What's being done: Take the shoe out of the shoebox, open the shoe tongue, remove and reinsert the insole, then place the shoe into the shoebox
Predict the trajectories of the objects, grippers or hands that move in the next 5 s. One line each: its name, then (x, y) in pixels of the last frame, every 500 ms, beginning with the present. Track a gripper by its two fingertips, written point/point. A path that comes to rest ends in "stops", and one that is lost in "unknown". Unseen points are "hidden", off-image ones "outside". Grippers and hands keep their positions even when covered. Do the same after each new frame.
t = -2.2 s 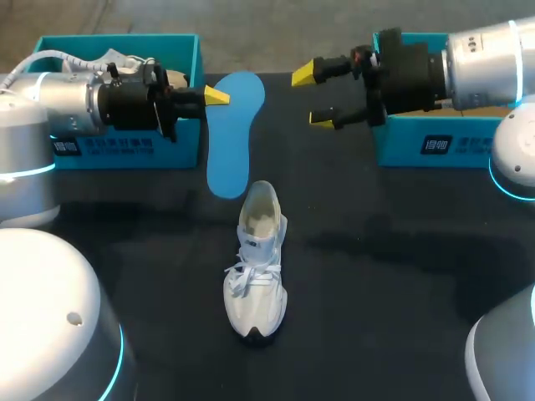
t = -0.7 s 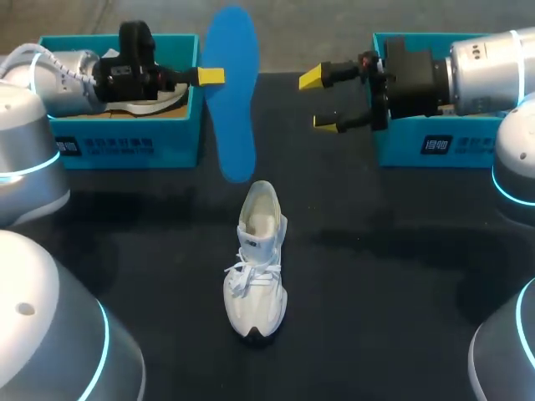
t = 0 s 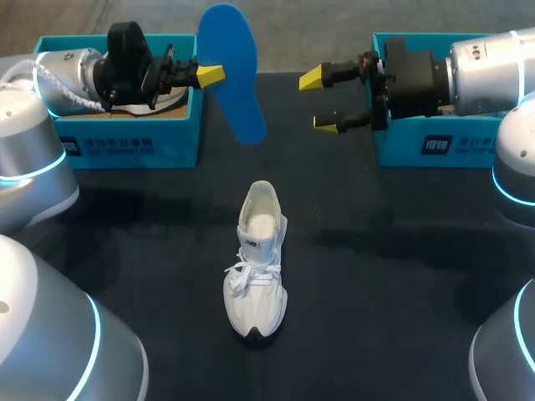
black and blue insole: (232, 72) (231, 73) (236, 80) (242, 88) (247, 95) (252, 99) stops
robot's left gripper: (224, 67)/(223, 69) (223, 71)/(222, 74) (229, 80)/(230, 84) (234, 83)/(234, 86) (239, 95)/(240, 98) (244, 100)/(244, 102) stops
robot's right gripper: (300, 86)/(313, 120) (300, 86)/(313, 119) (299, 86)/(313, 119) (299, 85)/(313, 119) (300, 85)/(313, 119) (300, 85)/(313, 119) (298, 87)/(312, 121) (281, 86)/(297, 118) (271, 87)/(287, 119) (271, 92)/(287, 123) (269, 94)/(285, 124)

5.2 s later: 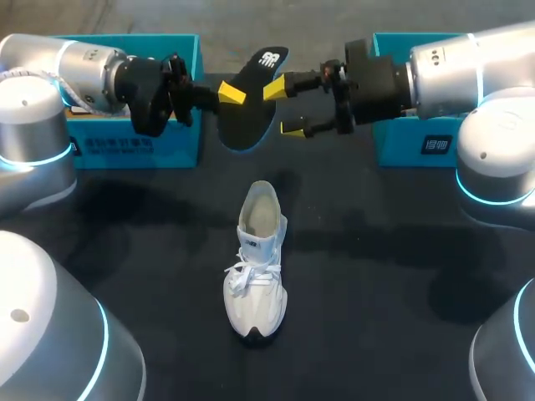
black and blue insole: (252, 101) (252, 101) (252, 101) (251, 101) (251, 101) (251, 101) (251, 101) (251, 101) (252, 100) (253, 104) (253, 115)
robot's left gripper: (243, 100)/(243, 102) (243, 100)/(243, 102) (243, 100)/(243, 102) (243, 100)/(243, 102) (243, 100)/(243, 102) (243, 100)/(244, 102) (243, 100)/(244, 102) (243, 100)/(244, 102) (244, 99)/(245, 105) (243, 86)/(244, 117) (224, 98)/(221, 129)
robot's right gripper: (265, 95)/(281, 126) (255, 95)/(267, 118) (245, 99)/(254, 116) (243, 101)/(251, 115) (242, 104)/(248, 115) (242, 105)/(247, 114) (245, 103)/(249, 111) (249, 105)/(251, 110) (250, 107)/(251, 108) (252, 108)/(252, 109) (251, 126)/(252, 127)

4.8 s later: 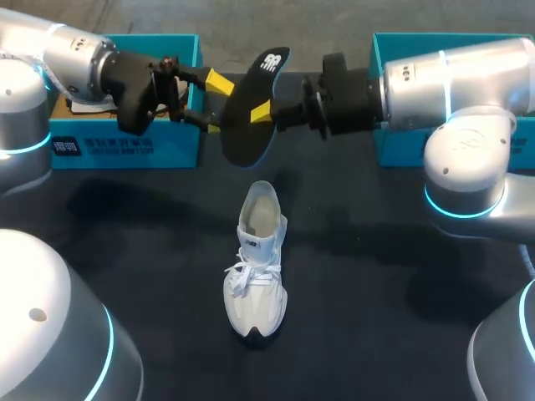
black and blue insole: (253, 109) (252, 124) (246, 119) (243, 119) (250, 126) (257, 132) (261, 136) (261, 139) stops
robot's left gripper: (232, 90)/(231, 123) (213, 111)/(207, 140) (202, 117)/(193, 143) (199, 120)/(189, 146) (199, 120)/(189, 146) (203, 134)/(193, 156) (204, 150)/(189, 175) (206, 151)/(189, 176) (209, 161)/(191, 184) (222, 166)/(201, 190) (224, 162)/(203, 186)
robot's right gripper: (252, 117)/(253, 118) (251, 138)/(251, 139) (247, 138)/(248, 139) (246, 139)/(246, 139) (244, 138)/(245, 138) (256, 149)/(256, 149) (264, 160)/(264, 160) (265, 163)/(265, 163) stops

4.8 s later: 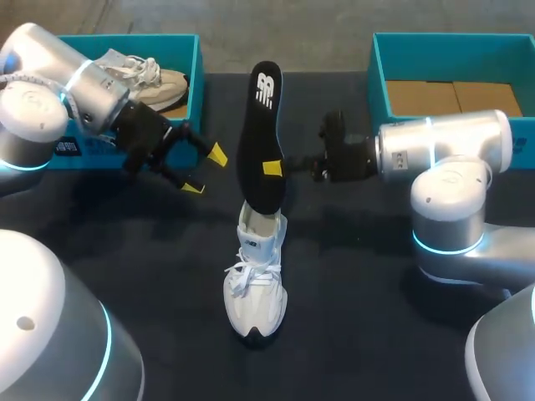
black and blue insole: (262, 142) (262, 142) (261, 144) (260, 146) (259, 147) (257, 147) (255, 147) (262, 148) (267, 148) (268, 154) (271, 150)
robot's left gripper: (224, 163)/(203, 188) (224, 160)/(203, 185) (224, 159)/(203, 184) (237, 159)/(213, 182) stops
robot's right gripper: (264, 168)/(264, 167) (265, 168)/(265, 168) (264, 170)/(264, 169) (263, 173)/(264, 172) (265, 177)/(265, 176) (265, 177)/(265, 176) (259, 175)/(260, 174) (265, 172)/(265, 171) (268, 176)/(269, 175) stops

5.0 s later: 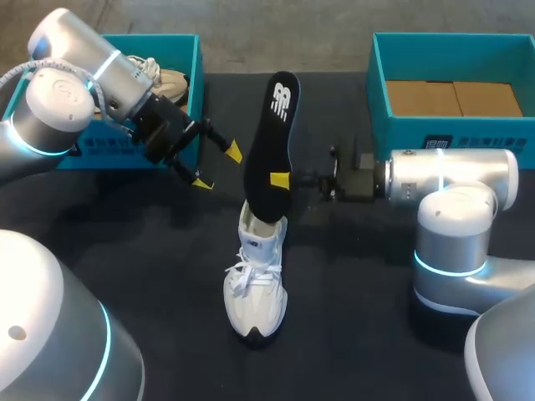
black and blue insole: (271, 150) (277, 155) (274, 151) (269, 148) (262, 146) (259, 149) (260, 151) (261, 153) (262, 157) (262, 161) (264, 164)
robot's right gripper: (271, 178)/(271, 178) (276, 182)/(276, 181) (273, 180)/(273, 179) (269, 175)/(270, 174) (261, 174)/(262, 173) (259, 176)/(259, 175) (259, 176)/(259, 176) (263, 179)/(263, 178) (259, 183)/(260, 182) (263, 188)/(263, 187) (263, 189)/(263, 188)

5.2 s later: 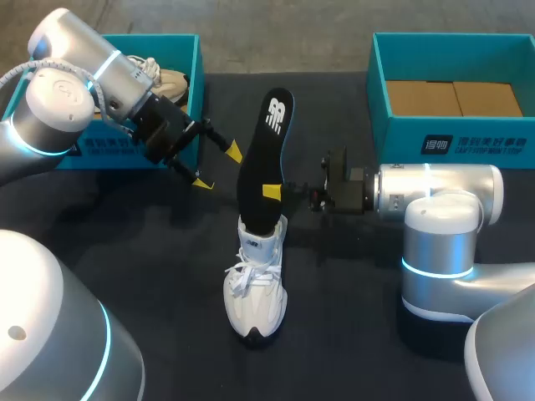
black and blue insole: (264, 165) (265, 170) (262, 174) (262, 171) (263, 172) (264, 174) (263, 178) (262, 187) (261, 193) (259, 196) (257, 196)
robot's right gripper: (263, 190)/(264, 189) (264, 194)/(265, 193) (261, 197)/(261, 196) (261, 196)/(262, 196) (263, 192)/(263, 191) (264, 200)/(265, 199) (263, 203)/(263, 203) (262, 212)/(263, 211) (262, 221)/(262, 220) (260, 225)/(260, 224) (259, 224)/(259, 223)

